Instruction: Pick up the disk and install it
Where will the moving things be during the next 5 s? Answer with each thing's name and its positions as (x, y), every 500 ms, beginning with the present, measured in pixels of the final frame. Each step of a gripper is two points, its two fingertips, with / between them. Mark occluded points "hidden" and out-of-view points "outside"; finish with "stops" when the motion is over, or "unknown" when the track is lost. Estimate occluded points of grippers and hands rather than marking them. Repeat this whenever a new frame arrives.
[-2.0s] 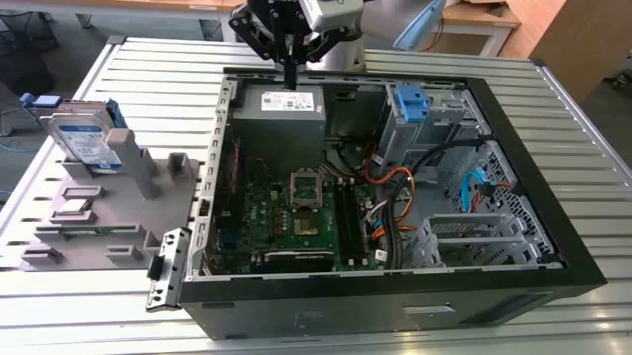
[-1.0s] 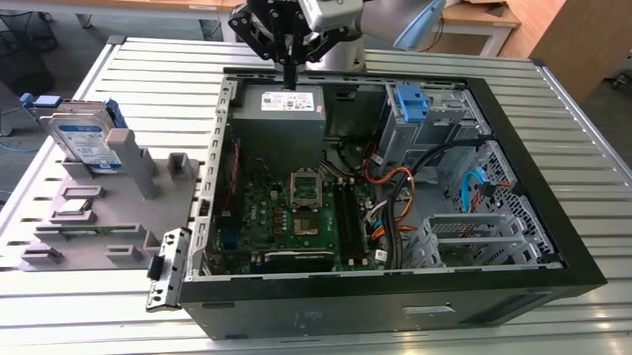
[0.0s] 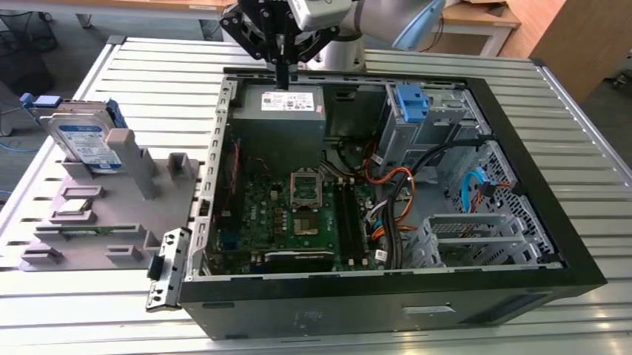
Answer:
gripper: (287, 88)/(286, 88) (282, 88)/(282, 88) (278, 88)/(278, 88) (278, 88)/(277, 88) (277, 88)/(277, 88) (274, 87)/(273, 87) (270, 87)/(269, 87) (265, 87)/(265, 87) (261, 87)/(261, 87) (256, 87)/(256, 87) (252, 87)/(251, 87)

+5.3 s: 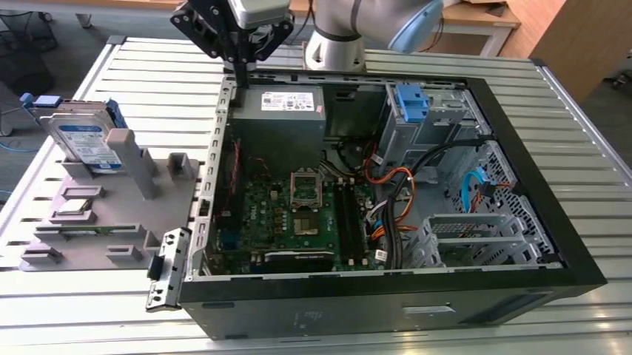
gripper: (248, 87)/(248, 87) (246, 87)/(246, 87) (246, 87)/(245, 87) (244, 87)/(244, 87) (241, 87)/(240, 87) (239, 87)/(239, 87) (239, 87)/(238, 87) (236, 87)/(235, 87) stops

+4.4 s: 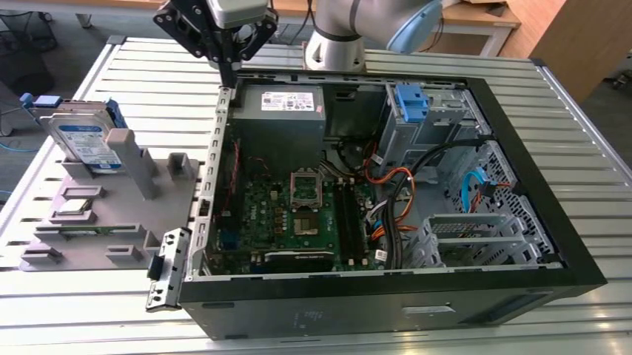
gripper: (235, 87)/(234, 87) (233, 87)/(232, 87) (230, 87)/(230, 87) (229, 87)/(228, 87) (227, 87)/(227, 87) (226, 87)/(225, 87) (224, 86)/(223, 86) (221, 86)/(221, 86) (219, 86)/(218, 86) stops

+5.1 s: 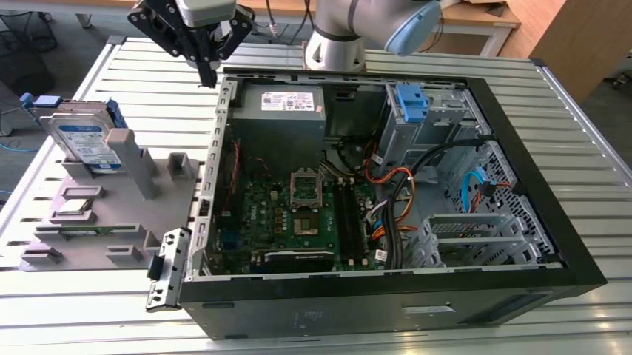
gripper: (214, 86)/(214, 86) (212, 86)/(212, 86) (210, 86)/(210, 86) (209, 86)/(208, 86) (207, 86)/(206, 86) (205, 86)/(204, 86) (203, 86)/(202, 86) (201, 86)/(201, 86) stops

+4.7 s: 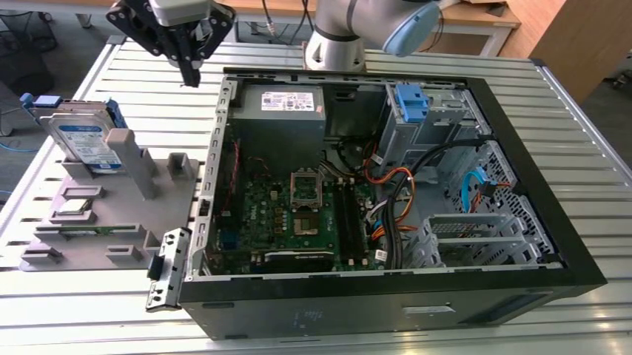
gripper: (198, 86)/(197, 86) (196, 86)/(195, 86) (193, 86)/(193, 86) (191, 86)/(190, 86) (189, 86)/(188, 86) (186, 85)/(186, 85) (183, 85)/(183, 85) (180, 85)/(180, 85) (177, 84)/(177, 84) (175, 84)/(174, 84) (172, 84)/(171, 84)

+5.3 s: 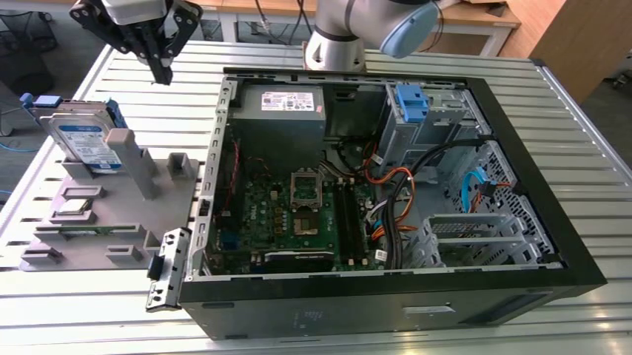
gripper: (169, 84)/(169, 84) (166, 84)/(165, 84) (163, 83)/(162, 83) (160, 83)/(160, 83) (157, 83)/(157, 83) (155, 83)/(154, 83) (152, 82)/(151, 82) (149, 82)/(148, 82) (146, 82)/(146, 82) stops

